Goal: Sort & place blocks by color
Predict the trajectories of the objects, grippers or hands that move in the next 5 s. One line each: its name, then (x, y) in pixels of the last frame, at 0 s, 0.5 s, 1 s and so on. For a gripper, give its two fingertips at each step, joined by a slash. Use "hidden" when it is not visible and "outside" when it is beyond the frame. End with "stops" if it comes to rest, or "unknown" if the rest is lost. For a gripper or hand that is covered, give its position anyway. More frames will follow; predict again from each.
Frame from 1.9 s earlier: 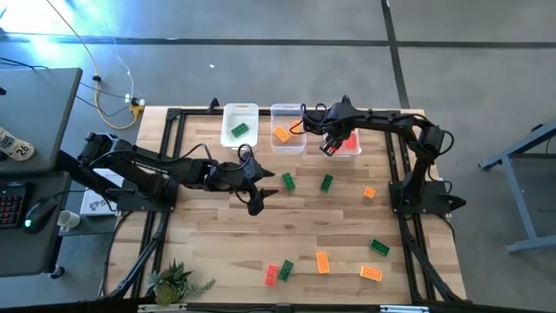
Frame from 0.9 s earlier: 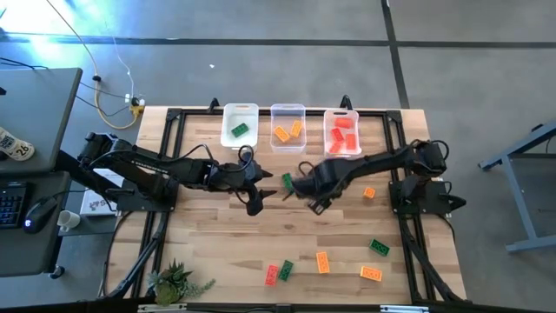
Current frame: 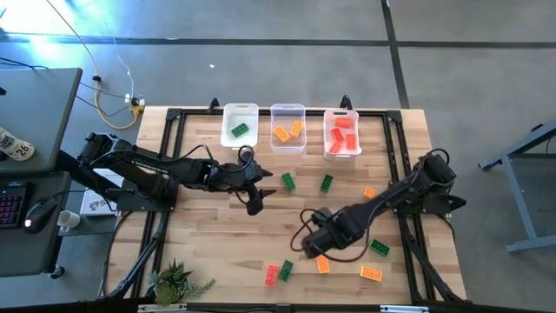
orange brick: (322, 263) hidden hidden hidden hidden hidden hidden (284, 143) (287, 145) stops
robot's left gripper: (273, 175)/(276, 190) (273, 177)/(276, 192) (273, 180)/(276, 195) (273, 180)/(275, 195) (270, 176)/(273, 191) (261, 167)/(266, 181) (256, 167)/(262, 181) (257, 169)/(262, 182) (257, 172)/(262, 185) stops
robot's right gripper: (318, 245)/(330, 239) (318, 260)/(330, 256) (316, 264)/(329, 260) (320, 264)/(328, 261) (311, 248)/(316, 245) (305, 207)/(308, 202) (294, 159)/(298, 154) (289, 131)/(293, 126) (292, 142)/(300, 134) (292, 145)/(299, 135) (309, 168)/(314, 155)

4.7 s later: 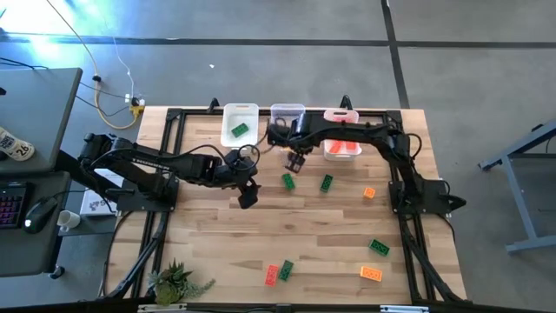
robot's right gripper: (298, 157)/(305, 145) (315, 175)/(318, 161) (335, 181)/(337, 167) (340, 182)/(333, 170) (329, 187)/(320, 176) (334, 187)/(324, 177) (330, 189)/(320, 180) (330, 190)/(321, 181) (327, 187)/(323, 182) (310, 182)/(309, 177) (301, 170)/(302, 164)

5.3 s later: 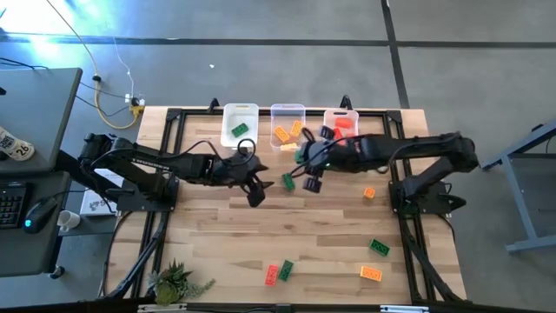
green brick: (300, 157) (293, 171) (290, 175) (288, 170) (284, 167) (281, 165) (277, 161) (264, 143) hidden hidden hidden
robot's left gripper: (268, 169)/(273, 183) (284, 176)/(284, 192) (289, 172)/(289, 188) (290, 164)/(290, 181) (290, 160)/(290, 178) (290, 165)/(290, 174) (286, 163)/(288, 170) (263, 143)/(266, 148) (247, 128)/(251, 132) (242, 127)/(247, 131) (242, 130)/(247, 134)
robot's right gripper: (298, 161)/(301, 155) (293, 176)/(293, 169) (290, 181)/(290, 173) (288, 175)/(289, 167) (282, 171)/(284, 164) (281, 171)/(283, 163) (281, 169)/(285, 156) (285, 173)/(289, 158) (295, 177)/(301, 164) (313, 185)/(321, 174) (330, 214)/(337, 201)

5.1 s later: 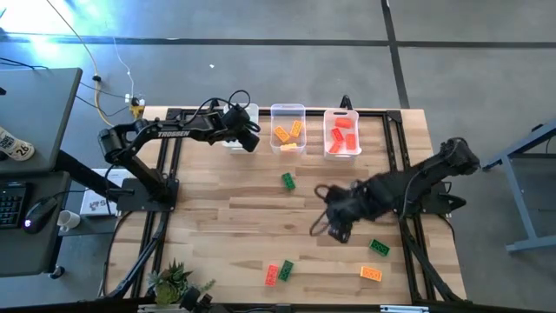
robot's right gripper: (334, 222)/(341, 209) (353, 258)/(359, 244) (370, 279)/(374, 264) (369, 279)/(371, 265) (370, 275)/(370, 261) (381, 264)/(381, 251) (375, 260)/(378, 246) (372, 269)/(375, 256) (368, 274)/(371, 262) (366, 282)/(369, 269) (366, 277)/(368, 268)

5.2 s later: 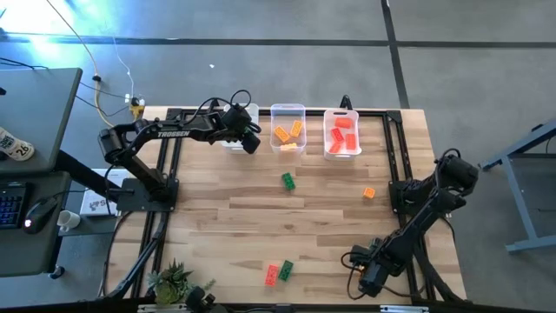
orange brick: (367, 274) hidden hidden hidden (301, 119) (298, 114) (297, 113) (297, 117) stops
robot's left gripper: (244, 130)/(252, 136) (248, 134)/(255, 141) (254, 142)/(259, 151) (252, 137)/(257, 146) (251, 156)/(255, 167) (260, 161)/(263, 172) (259, 152)/(264, 161) (261, 151)/(266, 160) (261, 156)/(266, 165) (259, 165)/(263, 176) (259, 180)/(262, 191)
robot's right gripper: (364, 275)/(366, 269) (340, 257)/(343, 252) (304, 216)/(308, 211) (294, 181)/(297, 176) (291, 131)/(295, 127) (293, 114)/(297, 110) (293, 112)/(298, 109) (290, 121)/(295, 117) (288, 124)/(296, 116) (287, 140)/(295, 132) (302, 178)/(308, 167)

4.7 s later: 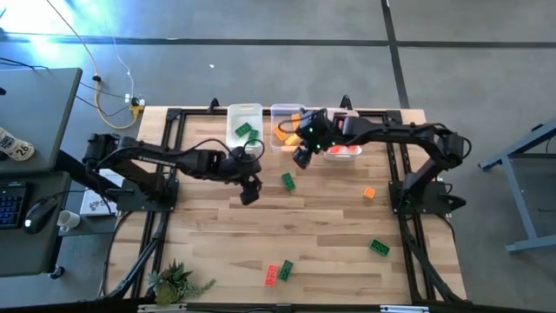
robot's left gripper: (258, 171)/(262, 182) (259, 182)/(261, 194) (259, 183)/(261, 195) (259, 183)/(261, 194) (259, 183)/(262, 194) stops
robot's right gripper: (292, 155)/(299, 145) (311, 193)/(316, 181) (331, 218)/(336, 204) (359, 227)/(363, 213) (373, 240)/(378, 225) (385, 257)/(391, 242) (383, 256)/(390, 242) (382, 248)/(390, 234) (385, 250)/(391, 237) (381, 256)/(386, 244) (379, 255)/(385, 243)

